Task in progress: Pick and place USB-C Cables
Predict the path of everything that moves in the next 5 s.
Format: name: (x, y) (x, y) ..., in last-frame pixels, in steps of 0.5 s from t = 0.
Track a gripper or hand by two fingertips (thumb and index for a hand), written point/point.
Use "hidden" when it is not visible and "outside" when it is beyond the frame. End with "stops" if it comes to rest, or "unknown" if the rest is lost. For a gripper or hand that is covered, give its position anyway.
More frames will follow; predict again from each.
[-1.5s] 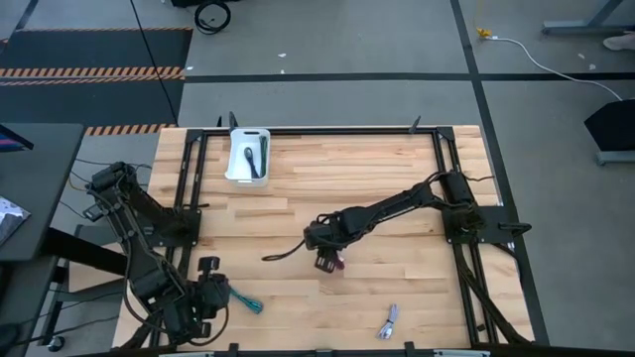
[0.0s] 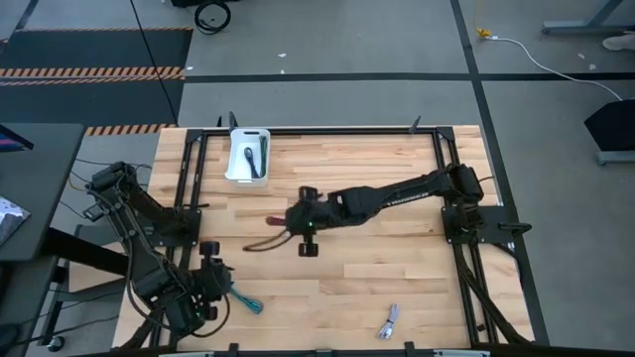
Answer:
dark red coiled cable: (284, 222) (283, 229) (282, 235) (280, 239) (278, 242) (276, 244) (275, 245) (271, 237) (265, 196) hidden hidden
robot's left gripper: (233, 270)/(233, 282) (239, 239)/(241, 251) (253, 229)/(255, 248) (269, 231)/(270, 251) (268, 224)/(270, 244) (274, 229)/(275, 248) (271, 239)/(271, 241) (267, 235)/(267, 237) (245, 198)/(246, 200) (232, 165)/(234, 167) (236, 147)/(238, 150)
robot's right gripper: (289, 226)/(289, 225) (291, 239)/(291, 239) (289, 239)/(289, 239) (283, 240)/(283, 239) (290, 244)/(290, 244) (285, 246)/(285, 246) (285, 246)/(285, 246) (286, 249)/(285, 242) (301, 256)/(300, 242) (307, 277)/(305, 263) (310, 283)/(307, 268)

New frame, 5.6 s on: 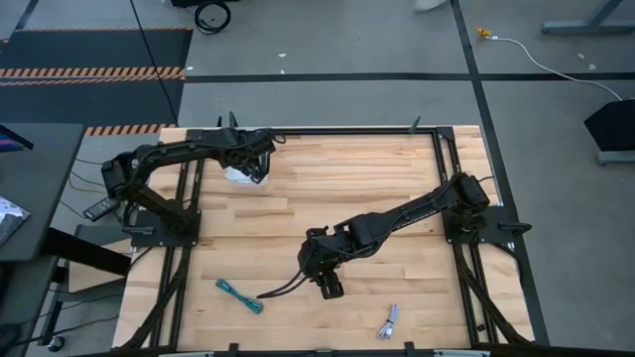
robot's left gripper: (240, 157)/(247, 164) (241, 160)/(251, 168) (241, 169)/(249, 176) (239, 174)/(244, 178) (240, 172)/(240, 172) (243, 155)/(245, 156) (248, 156)/(257, 162) (265, 190)/(268, 199) (247, 266)/(245, 278) (233, 285)/(228, 296) (231, 281)/(224, 300)
robot's right gripper: (311, 282)/(307, 268) (311, 282)/(307, 267) (311, 282)/(307, 267) (311, 282)/(307, 267) (311, 282)/(307, 267) (311, 282)/(307, 267) (311, 282)/(307, 267) (320, 282)/(316, 267) (369, 292)/(366, 278) (385, 314)/(385, 299) (386, 326)/(387, 311)

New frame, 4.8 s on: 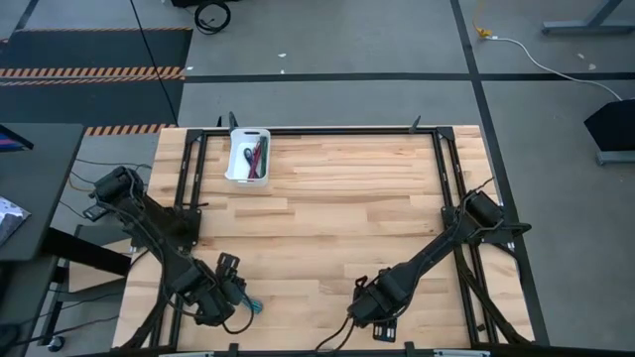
teal coiled cable: (240, 297) (240, 297) (244, 295) hidden hidden hidden (251, 152) (252, 155) (251, 160) stops
robot's left gripper: (232, 284)/(225, 301) (232, 281)/(226, 298) (226, 278)/(225, 286) (243, 245)/(244, 246) (245, 190)/(246, 192) (247, 162)/(249, 163) (241, 164)/(242, 165) (239, 168)/(241, 169) (239, 167)/(245, 171) (257, 164)/(263, 169) (287, 208)/(288, 216)
robot's right gripper: (386, 322)/(387, 307) (388, 331)/(390, 315) (393, 335)/(395, 320) (393, 329)/(392, 313) (387, 292)/(384, 279) (381, 284)/(377, 272) (379, 281)/(375, 269) (379, 281)/(376, 269) (379, 282)/(376, 270) (382, 287)/(379, 275) (389, 299)/(386, 286)

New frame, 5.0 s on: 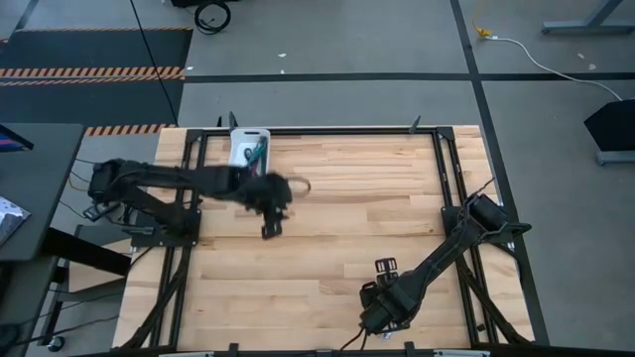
robot's left gripper: (287, 208)/(288, 216) (280, 253)/(278, 263) (284, 271)/(281, 282) (287, 274)/(283, 285) (286, 274)/(283, 285) (286, 273)/(283, 284) (286, 273)/(282, 284) (286, 273)/(282, 284) (286, 273)/(282, 284) (292, 273)/(289, 284) (296, 274)/(293, 283)
robot's right gripper: (389, 299)/(386, 286) (389, 323)/(385, 309) (384, 334)/(383, 321) (392, 337)/(389, 324) (399, 329)/(394, 317) (397, 329)/(389, 319) (397, 327)/(389, 318) (398, 325)/(391, 316) (394, 321)/(390, 315) (386, 313)/(385, 312) (363, 294)/(362, 292)

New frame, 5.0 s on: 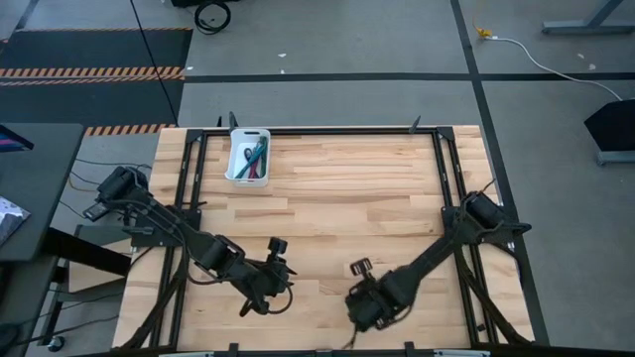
lavender coiled cable: hidden hidden (309, 234) (297, 213) (279, 179) (272, 174) (275, 177) (281, 171) (288, 146) (306, 120) (311, 114)
human hand on the right: outside outside outside outside outside outside outside outside (337, 353)/(350, 346) (349, 341)/(361, 334) (350, 336)/(362, 328)
robot's left gripper: (296, 274)/(293, 283) (291, 276)/(288, 285) (286, 272)/(284, 281) (277, 264)/(277, 273) (260, 248)/(265, 255) (259, 203)/(264, 210) (246, 162)/(253, 167) (250, 174)/(254, 180) (286, 193)/(288, 200) (317, 182)/(318, 191) (308, 126)/(310, 135)
robot's right gripper: (363, 294)/(362, 292) (337, 267)/(336, 265) (319, 241)/(318, 239) (301, 218)/(301, 216) (276, 179)/(276, 177) (271, 172)/(271, 170) (275, 176)/(275, 174) (284, 169)/(283, 167) (283, 151)/(283, 148) (313, 118)/(314, 116) (308, 121)/(308, 119)

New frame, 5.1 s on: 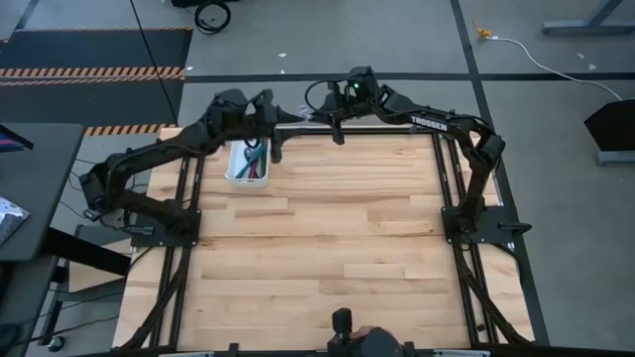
lavender coiled cable: (311, 114) (308, 113) (303, 120) (299, 127) (297, 126) (291, 126) hidden (251, 157) stops
human hand on the right: (349, 336)/(361, 327) (346, 338)/(357, 328) (341, 345)/(352, 334) (335, 352)/(346, 340) (337, 348)/(348, 336) (343, 343)/(352, 332) (350, 340)/(353, 326) (350, 341)/(353, 327) (350, 341)/(352, 328) (351, 343)/(353, 332) outside
robot's left gripper: (305, 121)/(306, 130) (297, 113)/(300, 123) (294, 106)/(300, 124) (298, 108)/(305, 126) (300, 119)/(301, 122) (286, 117)/(287, 119) (261, 121)/(262, 122) (245, 148)/(247, 150) (242, 145)/(246, 150) (258, 143)/(263, 151) (304, 141)/(305, 150)
robot's right gripper: (309, 120)/(308, 118) (306, 118)/(306, 116) (305, 120)/(305, 118) (298, 129)/(297, 127) (299, 128)/(299, 125) (300, 126)/(299, 120) (305, 122)/(306, 109) (305, 123)/(306, 109) (305, 123)/(306, 109) (305, 124)/(306, 111) (322, 150)/(322, 139)

